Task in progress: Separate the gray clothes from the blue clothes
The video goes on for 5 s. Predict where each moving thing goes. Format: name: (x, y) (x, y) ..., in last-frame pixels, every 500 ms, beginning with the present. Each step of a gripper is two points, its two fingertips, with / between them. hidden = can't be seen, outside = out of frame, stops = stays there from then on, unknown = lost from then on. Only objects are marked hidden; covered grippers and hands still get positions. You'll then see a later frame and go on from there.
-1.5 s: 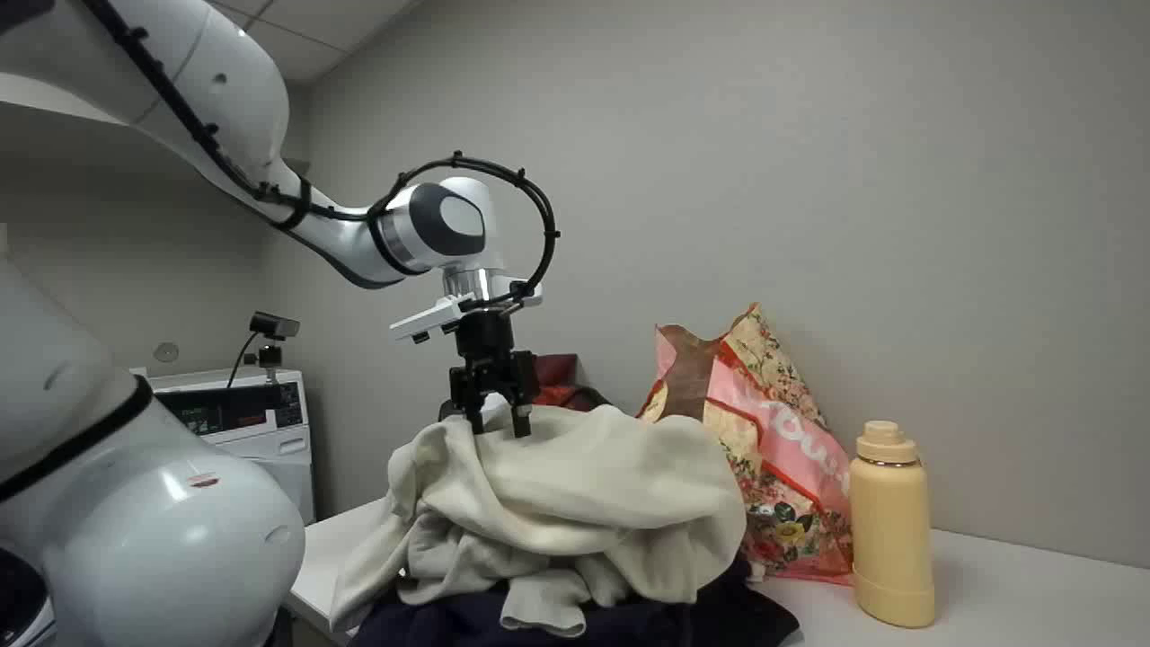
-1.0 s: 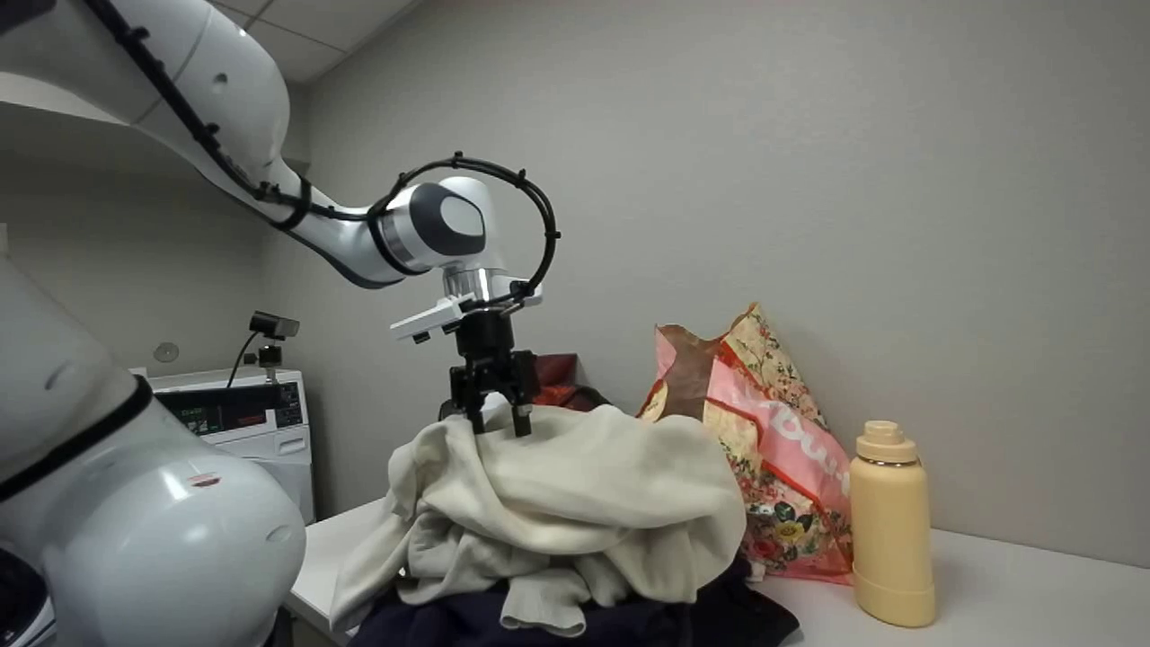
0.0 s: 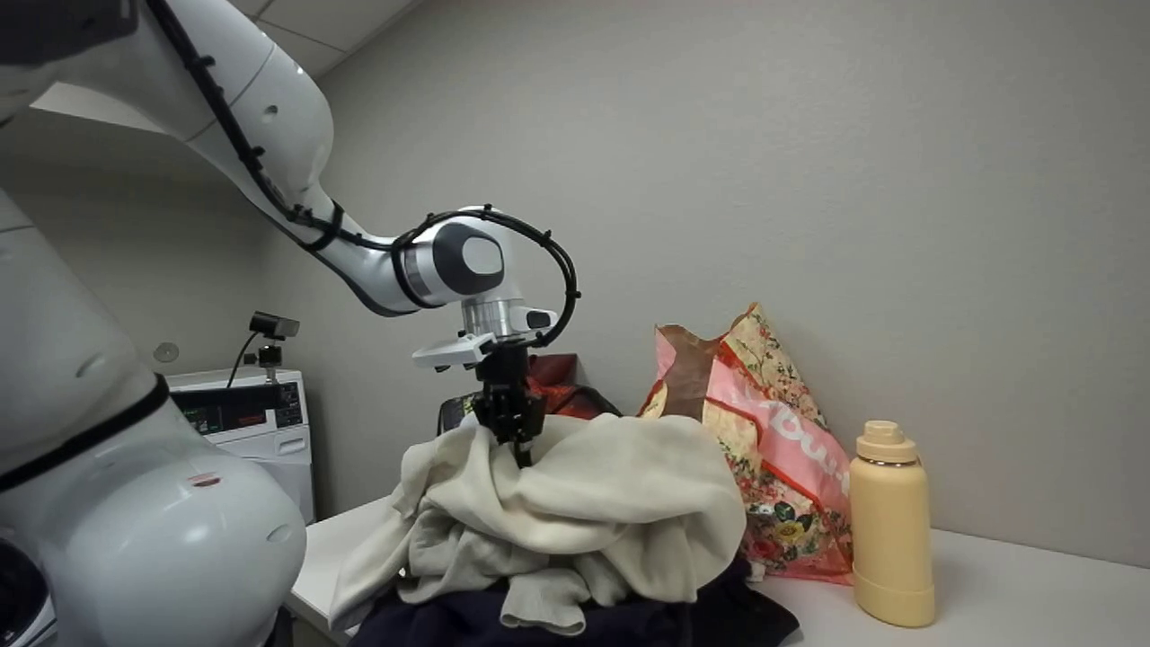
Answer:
cream sweatshirt: (582, 501) (638, 495) (695, 491) (763, 504) (832, 521) (791, 543) (750, 564) (722, 579) stops
gripper: (526, 466)/(512, 464) (579, 436)/(576, 436) (692, 388)/(689, 389) (776, 393)/(774, 394) (844, 427)/(845, 427) (872, 480)/(873, 481) (877, 515)/(873, 517) (752, 489)/(732, 492) (657, 400)/(624, 409) (583, 407)/(541, 411) (531, 467)/(480, 464)

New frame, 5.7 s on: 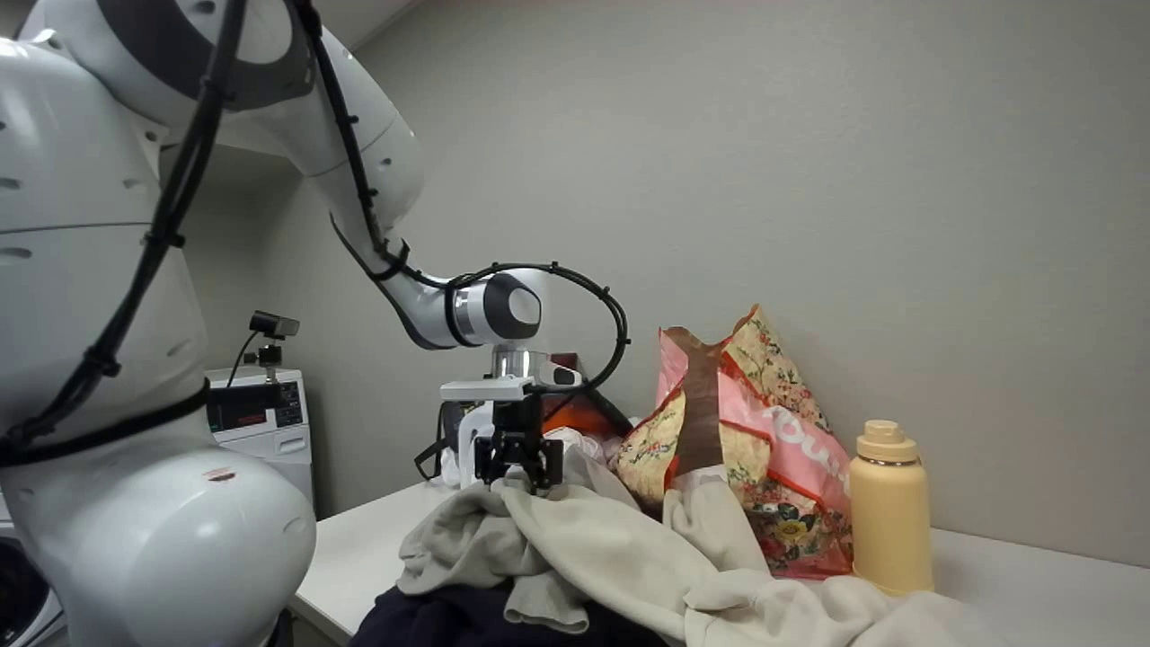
cream sweatshirt: (722, 584) (722, 575) (722, 566) (765, 561) (778, 564) (795, 570) (836, 582) (887, 596) (937, 609) stops
gray garment: (523, 546) (545, 530) (568, 514) (612, 503) (630, 505) (648, 509) (696, 514) (757, 528) (819, 541) (827, 548) (827, 548)
navy sweatshirt: (544, 607) (540, 598) (535, 588) stops
gripper: (535, 516)/(496, 511) (544, 501)/(531, 499) (622, 449)/(612, 447) (725, 430)/(714, 430) (731, 430)/(719, 430) (754, 445)/(743, 444) (865, 474)/(854, 473) (1004, 530)/(992, 527) (1086, 546)/(1056, 541) (1113, 481)/(1054, 480) (1112, 367)/(1030, 384)

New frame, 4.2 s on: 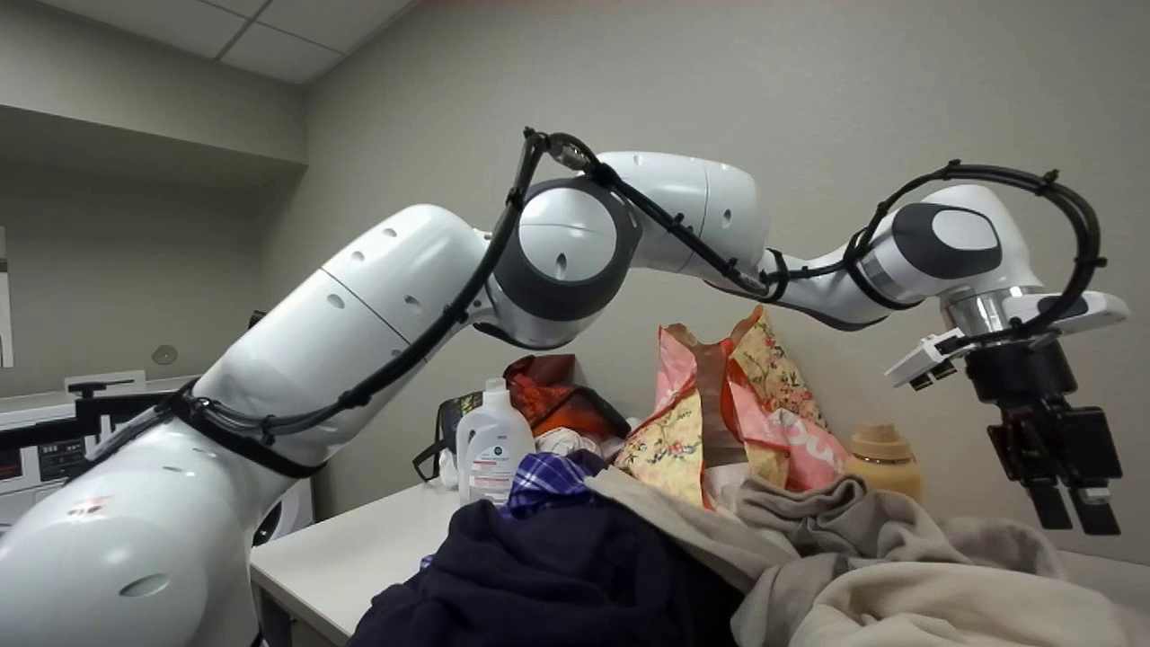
gripper: (1104, 534)/(1061, 528) (1107, 443)/(1041, 448) (1109, 307)/(1018, 334) (1002, 235)/(911, 274) (862, 221)/(781, 263) (708, 281)/(641, 303) (705, 287)/(639, 307) (602, 362)/(550, 353) (539, 439)/(493, 418) (504, 513)/(461, 486) (495, 543)/(458, 514)

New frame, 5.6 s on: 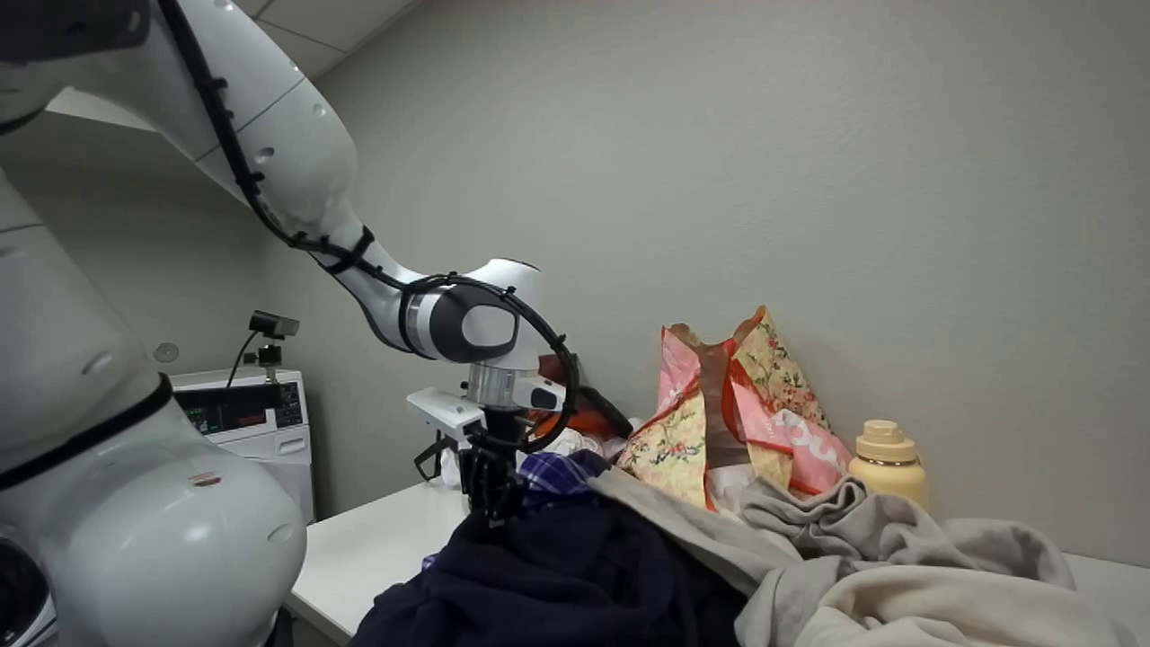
navy sweatshirt: (535, 584) (530, 574) (499, 547) (465, 530) (431, 521) (411, 516) (405, 516) (401, 521) (398, 531) (396, 542) (395, 543)
blue plaid garment: (539, 525) (539, 525) (539, 527) (540, 538) (542, 554) (541, 563) (537, 563) (533, 562) stops
gripper: (492, 542)/(478, 530) (491, 502)/(488, 499) (453, 402)/(451, 400) (391, 375)/(388, 373) (349, 375)/(345, 373) (349, 381)/(345, 380) (362, 382)/(358, 380) (351, 371)/(348, 370) (343, 360)/(340, 359) (360, 356)/(341, 349) (433, 353)/(399, 344)

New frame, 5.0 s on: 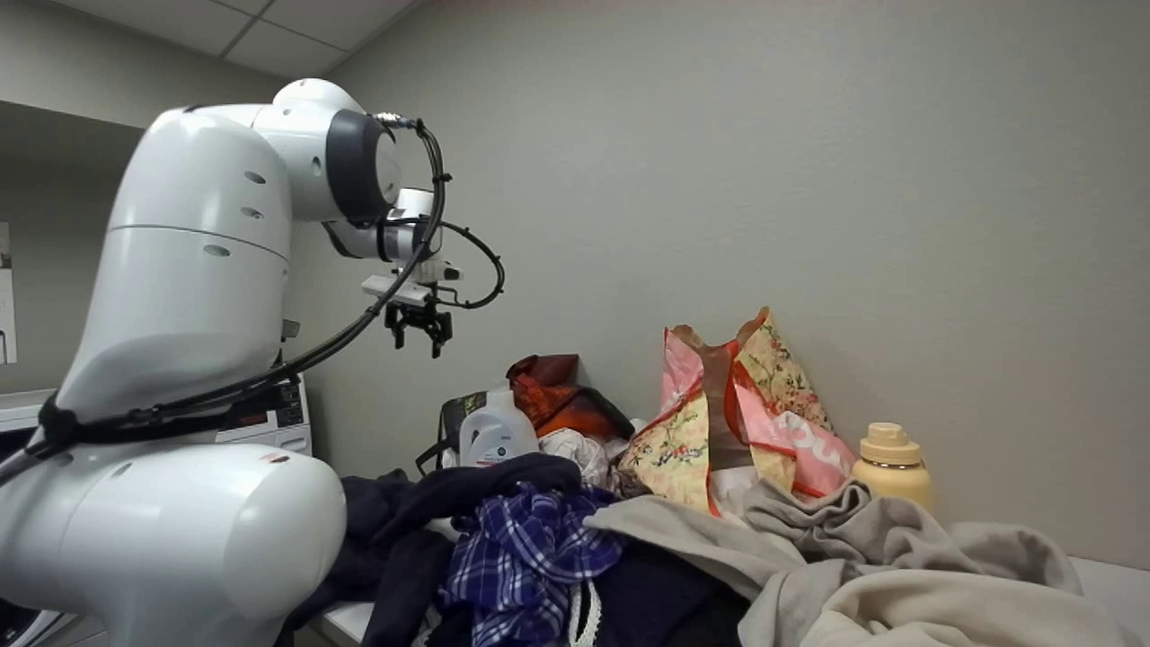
blue plaid garment: (525, 561) (525, 561) (525, 561) (524, 562) (523, 565) (522, 565) (517, 554) (498, 532) (470, 512) (451, 512) (452, 514)
gripper: (433, 353)/(399, 344) (542, 370)/(511, 362) (581, 421)/(549, 410) (551, 484)/(519, 468) (521, 545)/(495, 521) (502, 550)/(491, 540) (487, 513)/(485, 512) (431, 440)/(429, 439) (354, 405)/(352, 403) (329, 406)/(327, 405) (345, 404)/(342, 403)

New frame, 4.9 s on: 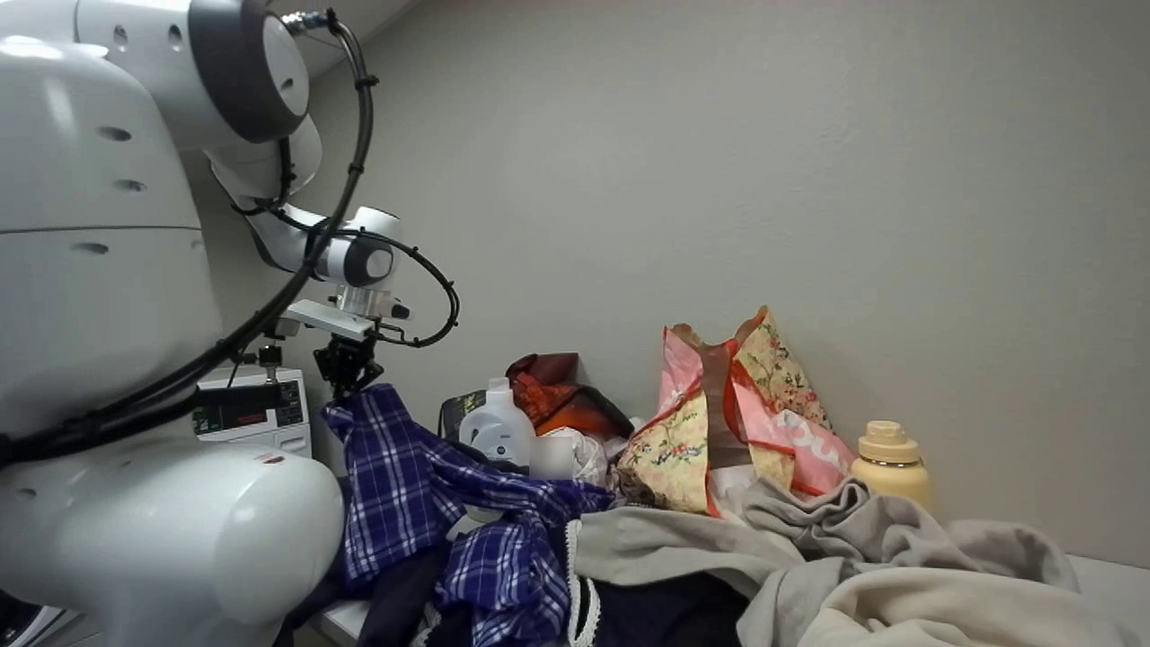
blue plaid garment: (451, 512) (456, 521) (461, 529) (461, 530) (460, 530) (460, 530) (460, 530) (460, 530) (460, 530) (448, 529) (412, 508)
navy garment with white trim: (647, 589) (647, 589) (647, 589) (647, 589) (647, 589) (647, 589) (647, 589) (647, 589) (641, 584) (615, 545) (529, 499)
gripper: (341, 406)/(339, 405) (335, 392)/(333, 392) (328, 385)/(316, 381) (398, 393)/(365, 384) (512, 416)/(479, 403) (568, 463)/(536, 447) (624, 515)/(591, 497) (632, 543)/(614, 532) (611, 531)/(607, 529) (581, 471)/(578, 469) (507, 393)/(504, 391)

